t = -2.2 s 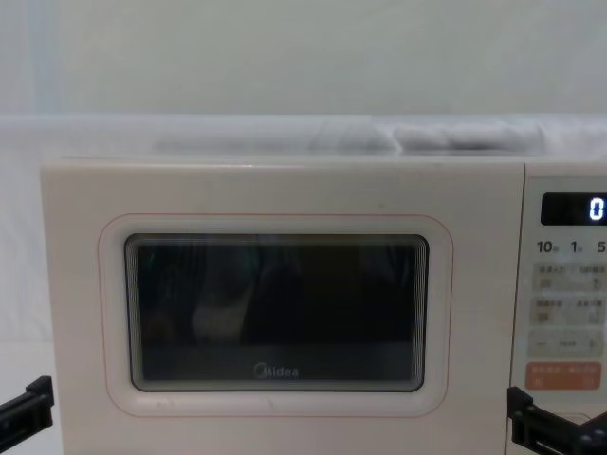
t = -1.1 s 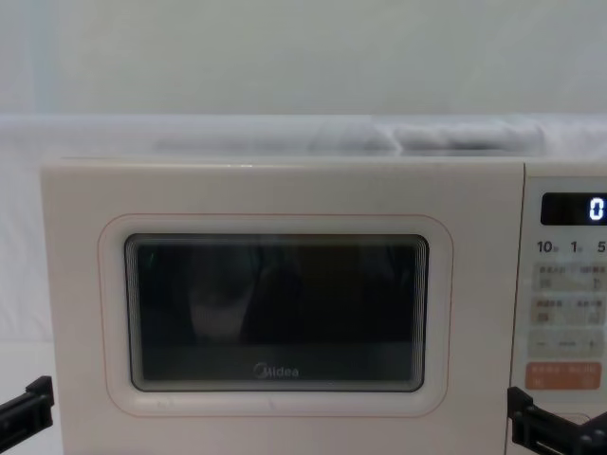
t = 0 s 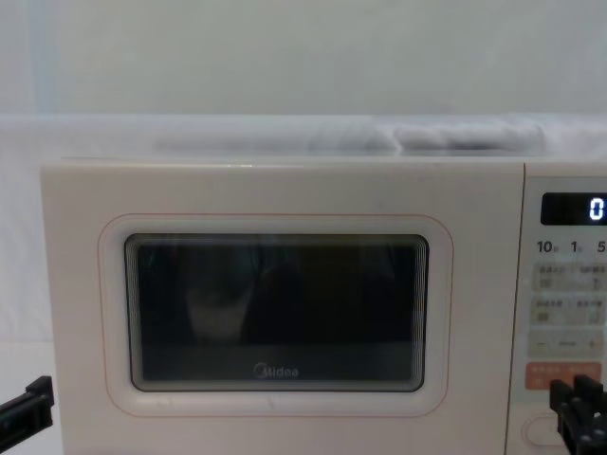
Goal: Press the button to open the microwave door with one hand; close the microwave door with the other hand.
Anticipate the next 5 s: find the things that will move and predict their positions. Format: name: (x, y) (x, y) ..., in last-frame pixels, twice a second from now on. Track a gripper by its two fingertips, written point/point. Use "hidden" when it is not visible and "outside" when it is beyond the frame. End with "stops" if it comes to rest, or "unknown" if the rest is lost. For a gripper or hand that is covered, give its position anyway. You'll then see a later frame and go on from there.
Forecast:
right gripper: (556, 390)/(580, 384) (565, 389)/(575, 386) (565, 379)/(575, 376) (576, 373)/(583, 369) (568, 392)/(576, 388) (555, 423)/(564, 420) (546, 431)/(557, 428) (552, 433)/(562, 430) (555, 434)/(564, 431) (552, 430)/(562, 427) (546, 423)/(556, 421)

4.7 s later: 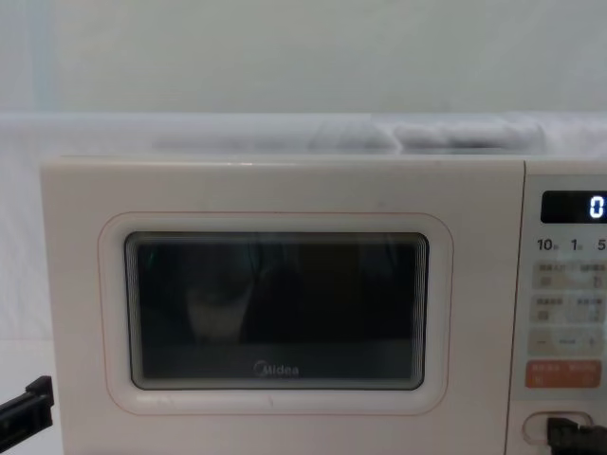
cream microwave door with window: (282, 311) (280, 310) (164, 328) (47, 347) (47, 341) (46, 335) stops
right gripper: (551, 427)/(561, 425) (543, 421)/(553, 419) (542, 422)/(552, 419) (541, 423)/(551, 420) (544, 425)/(554, 422) (547, 428)/(558, 425) (552, 422)/(562, 420) (558, 405)/(568, 402) outside outside outside

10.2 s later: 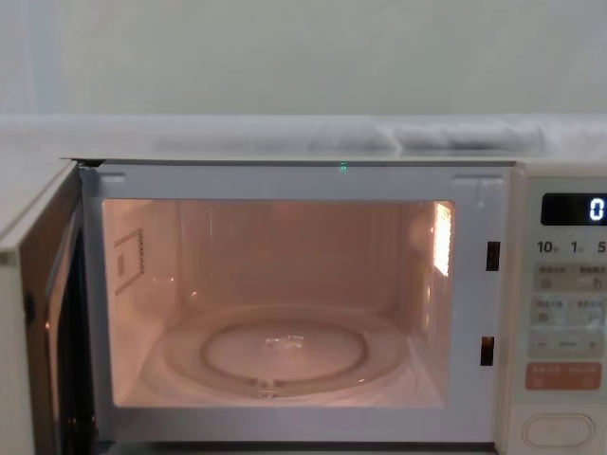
cream microwave door with window: (46, 332) (119, 331) (191, 330) (256, 329) (286, 323) (295, 320) (298, 318) (298, 316) (295, 314) (289, 312) (284, 311)
left gripper: outside outside outside (194, 277)/(201, 285) (281, 271)/(289, 279) (321, 234)/(329, 242) (334, 213)/(344, 220) (355, 203)/(366, 209) (368, 205)/(379, 211) (359, 198)/(370, 202) (354, 194)/(365, 198)

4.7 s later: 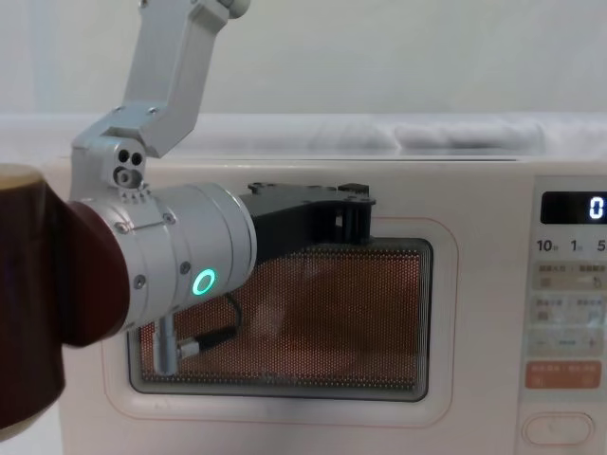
left gripper: (354, 191)/(365, 195) (354, 196)/(365, 200) (367, 199)/(379, 204) (380, 206)/(392, 210) (298, 236)/(307, 242) (138, 300)/(148, 307) outside outside outside (0, 407)/(0, 412) (15, 403)/(22, 409)

